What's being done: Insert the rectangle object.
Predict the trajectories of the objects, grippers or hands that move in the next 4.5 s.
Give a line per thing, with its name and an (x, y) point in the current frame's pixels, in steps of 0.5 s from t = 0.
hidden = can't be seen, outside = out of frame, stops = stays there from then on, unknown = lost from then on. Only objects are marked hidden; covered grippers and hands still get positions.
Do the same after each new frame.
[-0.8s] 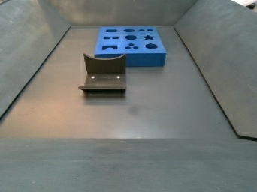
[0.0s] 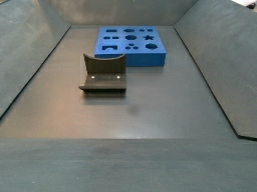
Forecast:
light blue rectangular block: hidden hidden hidden hidden hidden hidden (122, 2) (119, 5) (114, 11) (110, 18)

